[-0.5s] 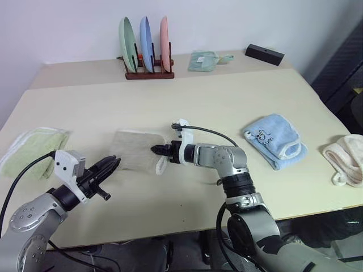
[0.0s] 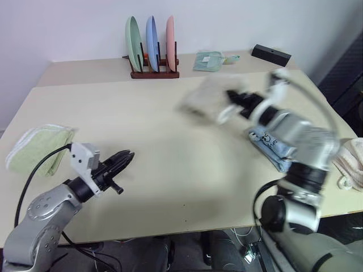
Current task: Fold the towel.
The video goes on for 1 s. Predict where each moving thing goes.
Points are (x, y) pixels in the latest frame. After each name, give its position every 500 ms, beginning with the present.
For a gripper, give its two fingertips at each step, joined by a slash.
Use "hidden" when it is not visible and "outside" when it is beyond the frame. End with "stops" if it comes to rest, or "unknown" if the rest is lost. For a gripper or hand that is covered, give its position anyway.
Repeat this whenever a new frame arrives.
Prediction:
beige folded towel: (212, 98) (256, 118) (286, 131)
left gripper: (134, 154)/(130, 151) (151, 150)/(147, 148) (162, 150)/(158, 147)
right gripper: (226, 91)/(227, 95) (267, 121)/(267, 124) (296, 138)/(296, 143)

